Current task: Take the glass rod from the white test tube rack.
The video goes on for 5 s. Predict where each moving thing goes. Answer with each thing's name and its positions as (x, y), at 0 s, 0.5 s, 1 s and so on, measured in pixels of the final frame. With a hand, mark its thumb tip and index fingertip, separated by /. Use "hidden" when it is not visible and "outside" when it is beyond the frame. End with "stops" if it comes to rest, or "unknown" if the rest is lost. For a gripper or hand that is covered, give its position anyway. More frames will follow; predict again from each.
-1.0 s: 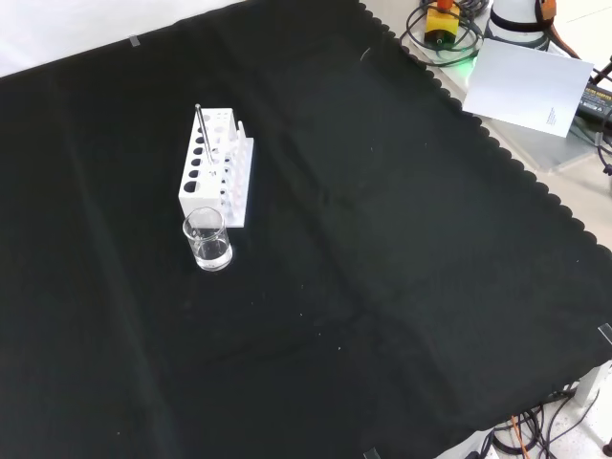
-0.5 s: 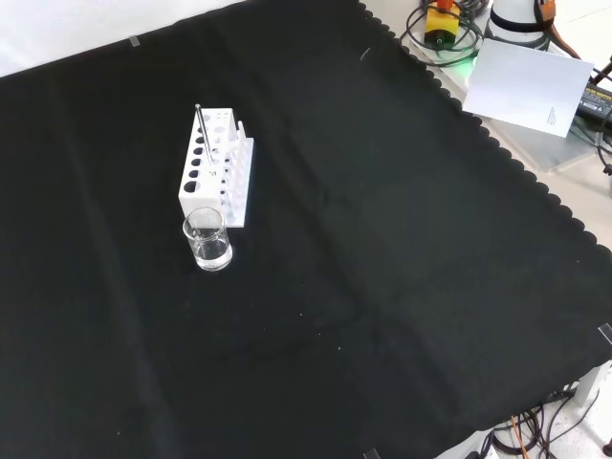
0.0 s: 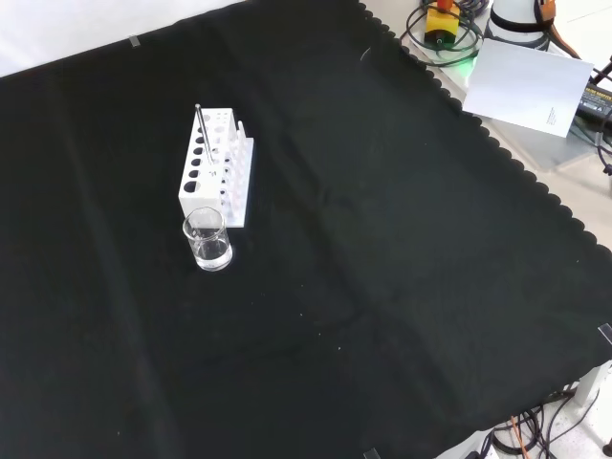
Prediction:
white robot hand: outside outside (271, 9)/(198, 0) (230, 32)/(161, 14) (218, 76)/(153, 70) (212, 94)/(151, 88) (217, 108)/(159, 103) (220, 117)/(170, 113) (219, 123)/(176, 122) (218, 128)/(181, 129) (216, 127)/(185, 129)

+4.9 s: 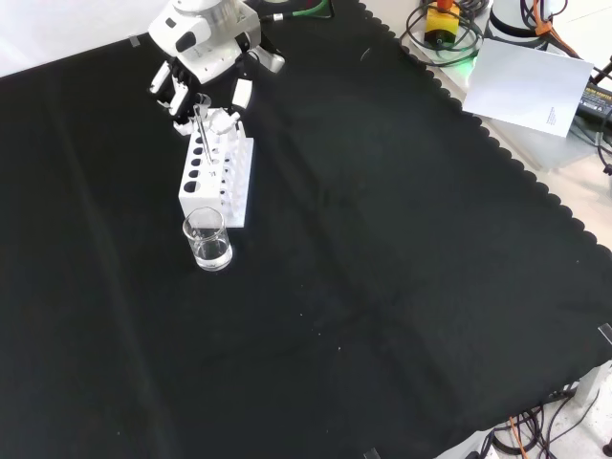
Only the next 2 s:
glass rod: (208, 149) (208, 149) (208, 149) (205, 142) (205, 123)
white robot hand: (217, 128)/(185, 130) (211, 122)/(185, 125) (208, 120)/(189, 124) (205, 112)/(191, 113) (209, 90)/(193, 89)

